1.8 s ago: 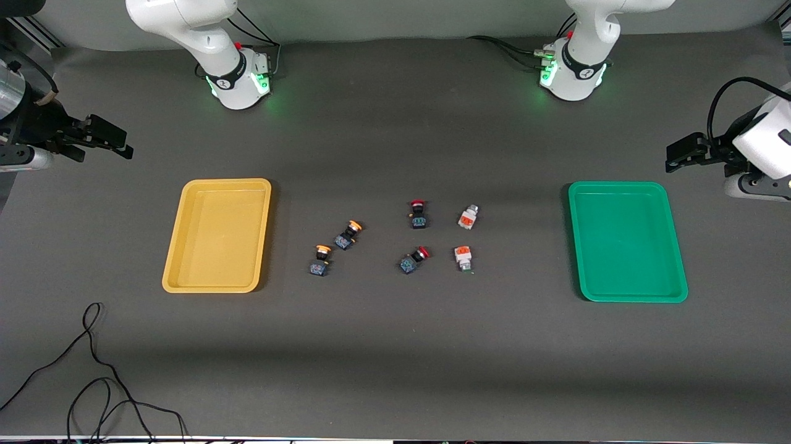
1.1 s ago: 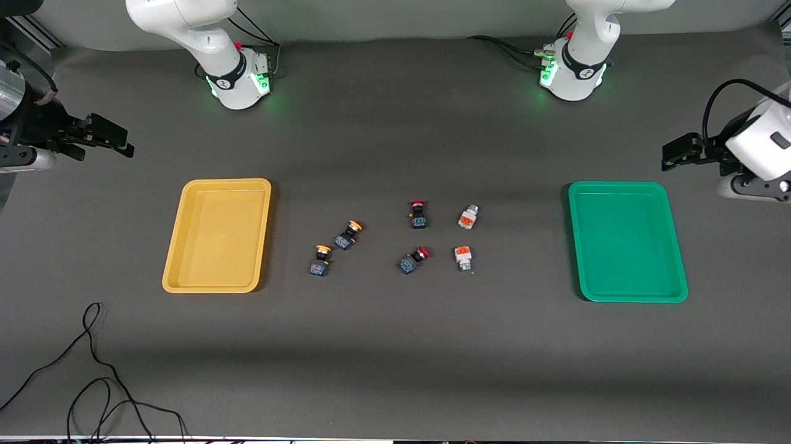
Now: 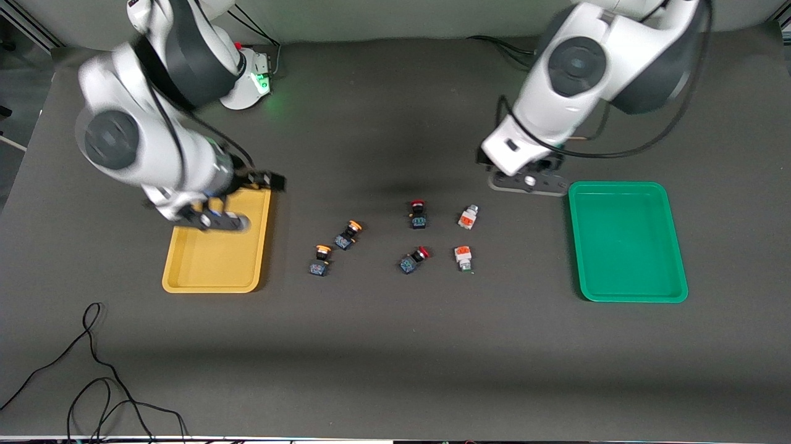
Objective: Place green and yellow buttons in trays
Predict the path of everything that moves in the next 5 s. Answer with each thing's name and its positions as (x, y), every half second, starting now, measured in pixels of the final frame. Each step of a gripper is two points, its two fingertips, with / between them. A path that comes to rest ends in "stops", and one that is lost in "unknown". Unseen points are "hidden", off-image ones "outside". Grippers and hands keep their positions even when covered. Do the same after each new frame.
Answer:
yellow-capped black button: (320, 260) (320, 260) (320, 260) (310, 258) (259, 220) (171, 193) (182, 218) (193, 231) (195, 236) hidden hidden
white and orange button with green cap: (468, 217) (468, 217) hidden hidden hidden hidden (639, 212) (623, 229) (611, 243) stops
robot's left gripper: (489, 167)/(532, 171) (459, 172)/(500, 175) (448, 201)/(481, 206) (449, 210)/(479, 217) (459, 215)/(474, 218) (477, 216)/(492, 217) (591, 208)/(609, 207) (624, 240)/(639, 239) (603, 243)/(623, 243) (646, 227)/(688, 225) (584, 228)/(627, 225)
robot's right gripper: (239, 186)/(281, 189) (291, 243)/(324, 251) (302, 259)/(330, 268) (312, 265)/(325, 269) (258, 227)/(273, 232) (158, 187)/(174, 190) (179, 226)/(193, 227) (188, 233)/(202, 233) (187, 234)/(218, 237) (295, 225)/(327, 235) (336, 236)/(365, 249)

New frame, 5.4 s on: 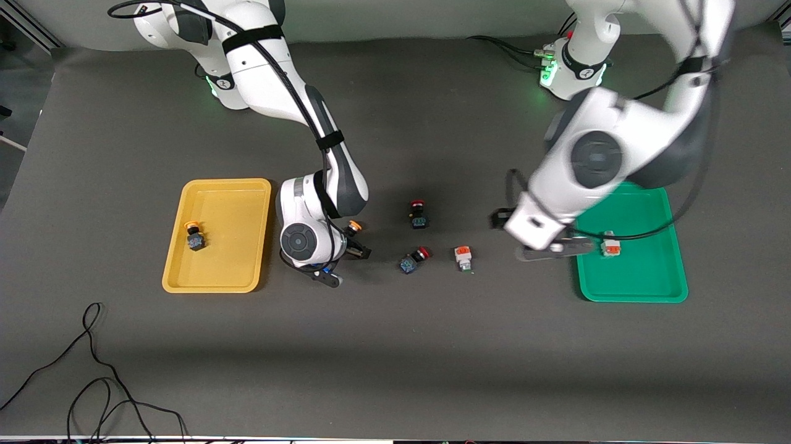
yellow-capped black button: (349, 234) (348, 237) (304, 226) (264, 219) (246, 223) (232, 226) (234, 226) stops
white and orange button with green cap: (463, 259) hidden hidden hidden hidden hidden hidden hidden (670, 250) (649, 250) (646, 250)
robot's left gripper: (501, 226)/(542, 221) (452, 243)/(488, 236) (444, 255)/(476, 248) (447, 256)/(471, 252) (462, 256)/(477, 252) (522, 243)/(540, 238) (643, 232)/(663, 229) (635, 234)/(654, 233) (661, 243)/(678, 243) (640, 245)/(657, 245) (682, 229)/(723, 229)
robot's right gripper: (336, 237)/(363, 250) (344, 240)/(360, 247) (311, 241)/(324, 249) (209, 202)/(225, 209) (211, 225)/(225, 227) (224, 230)/(239, 231) (161, 229)/(196, 232) (85, 209)/(125, 215) (87, 202)/(127, 208) (67, 202)/(107, 207) (32, 192)/(73, 196)

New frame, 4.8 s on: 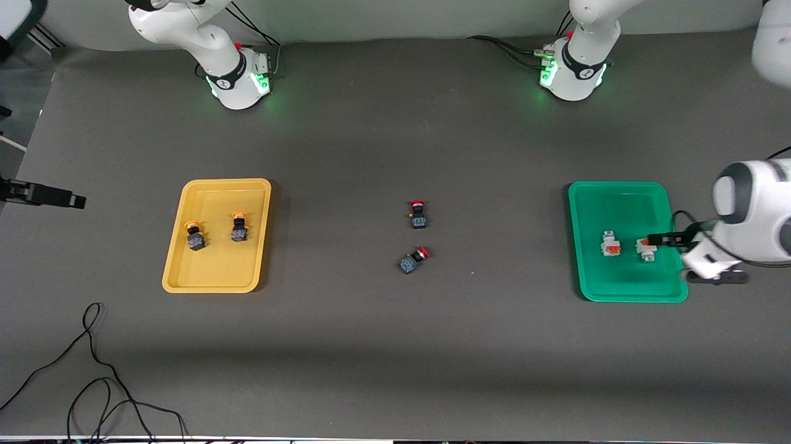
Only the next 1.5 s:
robot's left gripper: (651, 240)/(685, 240) (725, 200)/(777, 201) (689, 159)/(746, 166) (670, 157)/(724, 165)
robot's right gripper: (43, 198)/(83, 203) (47, 188)/(90, 191) (77, 178)/(121, 176) (87, 149)/(131, 145)

